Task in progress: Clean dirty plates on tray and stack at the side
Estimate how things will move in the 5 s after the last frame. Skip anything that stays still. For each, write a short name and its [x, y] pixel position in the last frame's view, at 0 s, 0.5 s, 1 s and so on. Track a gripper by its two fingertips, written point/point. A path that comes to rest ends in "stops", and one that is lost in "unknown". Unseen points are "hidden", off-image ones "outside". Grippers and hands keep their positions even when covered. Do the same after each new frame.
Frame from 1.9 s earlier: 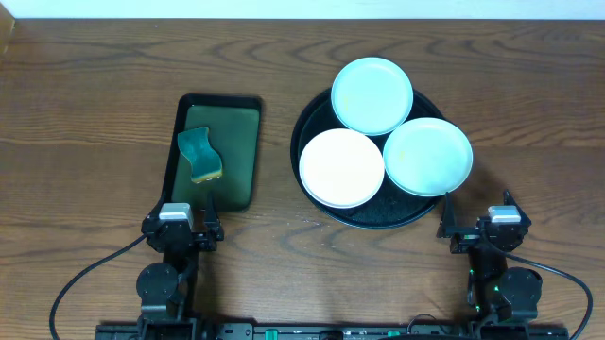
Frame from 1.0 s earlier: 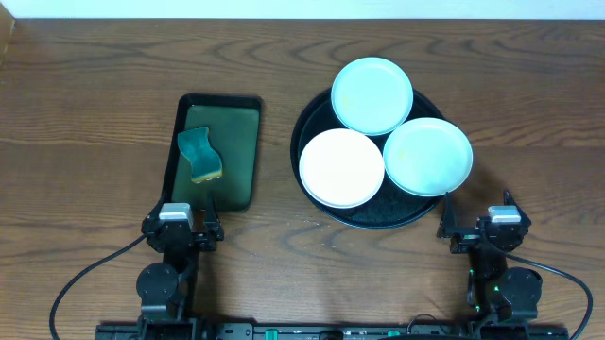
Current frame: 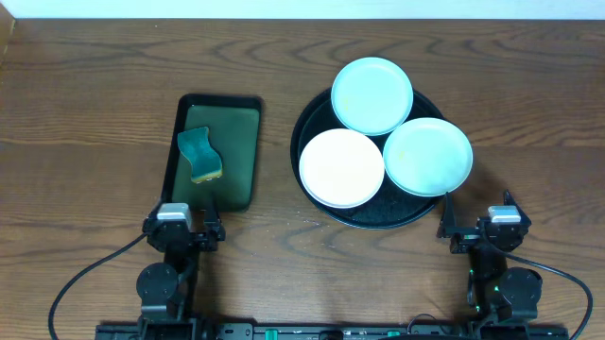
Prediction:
green and yellow sponge: [199, 155] [199, 155] [199, 155] [199, 155] [199, 155] [199, 155] [198, 155] [192, 138] [198, 125] [199, 119] [200, 148]
robot's left gripper: [176, 187]/[218, 189] [212, 183]/[237, 209] [157, 150]/[203, 146] [180, 133]/[217, 117] [189, 150]/[220, 135] [190, 150]/[220, 137] [199, 154]/[210, 149] [204, 143]/[207, 142] [179, 88]/[182, 86] [213, 133]/[216, 131] [207, 149]/[210, 148]

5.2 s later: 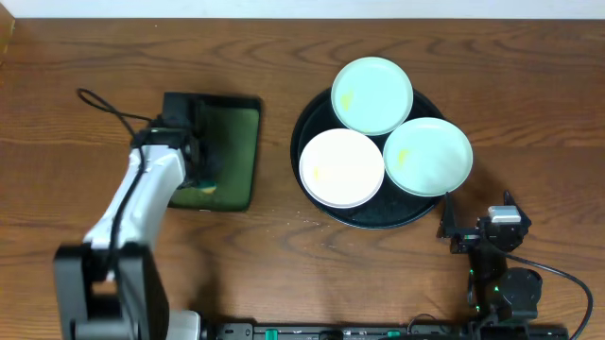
green and yellow sponge: [202, 169] [183, 129] [188, 135] [189, 136] [189, 136] [191, 137] [192, 138] [192, 138] [198, 131] [223, 125] [300, 145]
robot's left gripper: [203, 155]/[206, 154] [186, 120]/[190, 119] [190, 124]/[194, 122] [190, 124]/[194, 123] [190, 124]/[194, 123] [193, 125]/[196, 124] [194, 126]/[198, 125] [194, 127]/[198, 125] [203, 124]/[206, 123] [223, 107]/[226, 106] [327, 142]/[330, 141]
robot's right gripper: [448, 194]/[502, 192] [446, 188]/[505, 178] [502, 243]/[588, 203] [428, 127]/[467, 103] [383, 121]/[406, 117] [364, 139]/[374, 136] [365, 148]/[379, 143] [367, 150]/[377, 146] stops

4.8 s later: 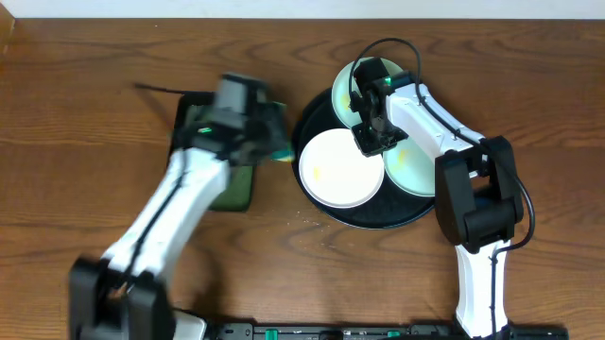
green and yellow sponge: [277, 133] [334, 162] [341, 160] [339, 159] [338, 159] [338, 159] [337, 153] [333, 154] [325, 164] [326, 167] [326, 169]
pale pink plate: [341, 168] [342, 168] [343, 168] [343, 168] [343, 168] [343, 168] [339, 167] [336, 166] [334, 166] stops
mint green plate: [427, 157] [427, 158] [427, 158] [427, 158] [427, 158] [427, 158] [424, 162] [421, 164] [419, 167] [417, 169] [414, 171]
robot's left gripper: [291, 126]/[294, 125] [343, 157]/[347, 156] [339, 154]/[358, 151] [337, 155]/[358, 151] [334, 154]/[349, 151] [339, 156]/[341, 155] [310, 151]/[313, 151] [346, 152]/[349, 152] [311, 162]/[313, 162] [333, 147]/[336, 146] [331, 166]/[334, 166]
robot's right gripper: [372, 152]/[375, 151] [371, 152]/[374, 150] [369, 153]/[375, 151] [369, 153]/[374, 151] [368, 153]/[374, 151] [367, 152]/[373, 150] [365, 153]/[369, 151] [365, 153]/[369, 151] [365, 153]/[366, 153] stops

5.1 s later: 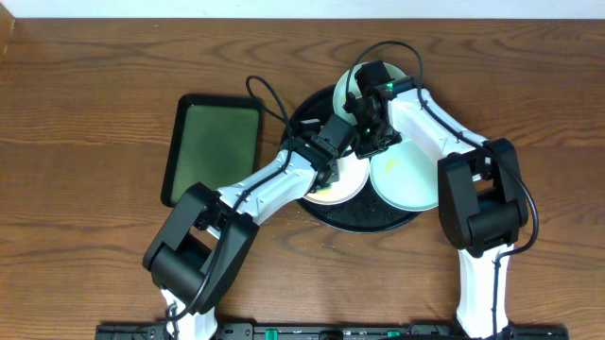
green and yellow sponge: [326, 170] [331, 159] [332, 151] [312, 154] [267, 143] [213, 147] [204, 148] stops
pale pink plate: [329, 165] [328, 165] [327, 164] [327, 165] [329, 161] [340, 136] [331, 118] [334, 121] [371, 114] [411, 117] [451, 120]
robot's left gripper: [318, 166]/[321, 166] [300, 140]/[303, 140] [336, 151]/[338, 150] [296, 153]/[299, 153] [251, 113]/[254, 112] [196, 132]/[199, 131] [193, 133]/[196, 132] [195, 133]/[198, 132] [195, 134]/[198, 133] stops
robot's right gripper: [362, 154]/[363, 154] [361, 155]/[362, 154] [361, 155]/[362, 154] [362, 155]/[362, 155] [364, 154]/[364, 154] [371, 108]/[371, 108] [347, 88]/[347, 88] [346, 98]/[346, 98] [415, 97]/[415, 97] [525, 108]/[525, 108] [516, 117]/[532, 127]

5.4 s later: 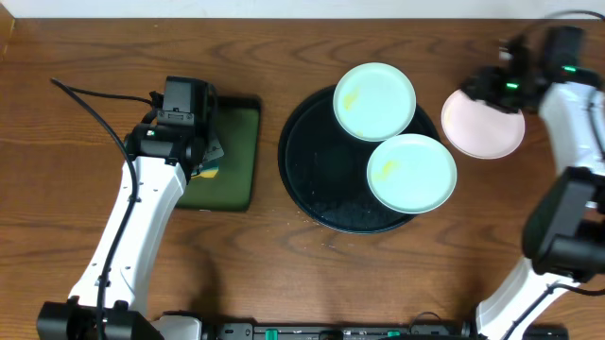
green and yellow sponge: [206, 152] [206, 152] [206, 152] [206, 152] [206, 152] [207, 151] [208, 151] [212, 150] [219, 149] [218, 145] [239, 126]
mint green plate: [374, 101] [374, 101] [374, 101] [357, 115] [338, 131] [330, 139] [329, 142] stops
robot's left gripper: [199, 137]/[202, 136] [199, 138]/[202, 137] [199, 138]/[202, 137] [199, 138]/[202, 137] [199, 137]/[202, 136] [199, 137]/[202, 136] [199, 137]/[202, 136] [211, 130]/[214, 129] [222, 137]/[225, 136] [216, 142]/[219, 141] [222, 96]/[225, 95]
robot's right gripper: [459, 86]/[478, 94] [398, 95]/[422, 97] [404, 101]/[421, 101] [410, 103]/[410, 103] [374, 117]/[374, 117] [369, 138]/[379, 137] [360, 133]/[368, 132] [366, 137]/[370, 136] [366, 139]/[366, 139] [364, 139]/[368, 139] [360, 139]/[366, 138]

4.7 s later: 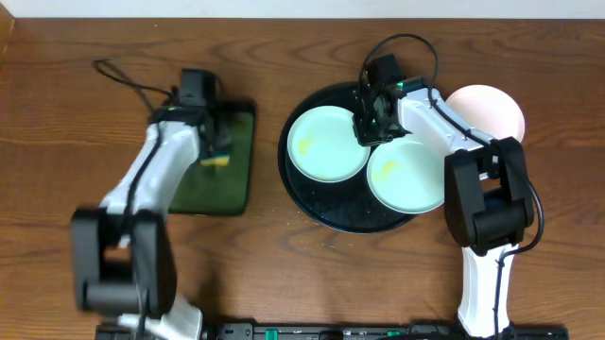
green and yellow sponge: [216, 142] [254, 115] [302, 135] [314, 135] [310, 126] [326, 137] [320, 144] [323, 137] [308, 148] [267, 143] [231, 130]
mint green plate: [329, 144] [326, 145] [326, 146] [325, 147] [322, 148] [322, 148] [322, 148] [321, 148] [320, 148] [328, 136] [348, 110]
robot's left gripper: [214, 127]/[216, 126] [258, 103]/[260, 103] [327, 133]/[330, 132] [310, 142]/[313, 142] [310, 107]/[312, 106] [331, 138]/[333, 138] [288, 142]/[290, 141] [322, 123]/[324, 122] [314, 145]/[317, 144] [262, 119]/[265, 118] [204, 122]/[207, 121]
robot's right gripper: [362, 140]/[367, 139] [358, 138]/[363, 137] [360, 136]/[360, 136] [358, 137]/[358, 137] [356, 138]/[356, 138] [356, 138]/[356, 138] [355, 139]/[355, 139] [355, 139]/[355, 139] [355, 139]/[355, 139] [363, 127]/[363, 127] [385, 77]/[385, 77]

